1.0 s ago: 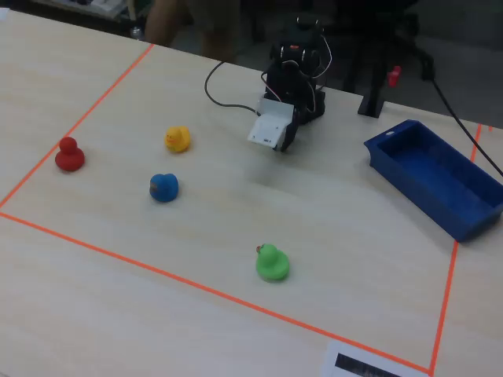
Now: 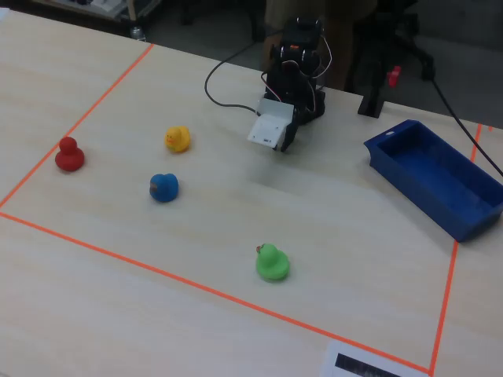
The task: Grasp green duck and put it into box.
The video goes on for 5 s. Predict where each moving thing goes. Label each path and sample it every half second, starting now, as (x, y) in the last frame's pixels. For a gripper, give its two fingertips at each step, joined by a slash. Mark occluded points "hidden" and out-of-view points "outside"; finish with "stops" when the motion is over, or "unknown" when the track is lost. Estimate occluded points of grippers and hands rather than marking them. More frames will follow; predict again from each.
gripper: (277, 152)/(278, 153) (309, 153)/(312, 153) (300, 154)/(303, 154) (265, 149)/(268, 150) (256, 145)/(264, 149) (261, 171)/(282, 179) (251, 212)/(273, 223) (260, 237)/(283, 249) (259, 246)/(281, 258) (256, 256)/(278, 268) (254, 260)/(258, 263)

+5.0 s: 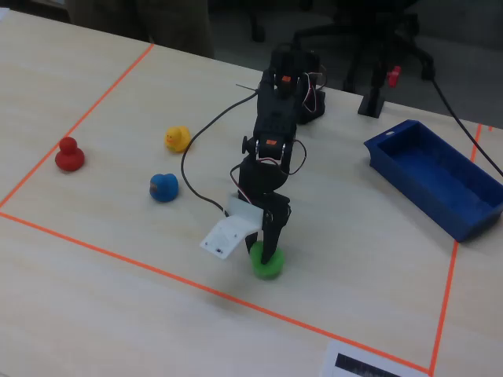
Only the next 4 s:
green rubber duck: (266, 260) (342, 209) (417, 159) (440, 141) (427, 147) (415, 152) (413, 159) stops
gripper: (254, 260)/(258, 263) (313, 185)/(318, 186) (426, 145)/(432, 145) (439, 156)/(445, 156) (417, 169)/(438, 170) (299, 125)/(299, 125) (252, 143)/(252, 143) (264, 154)/(264, 154) (269, 150)/(269, 150)

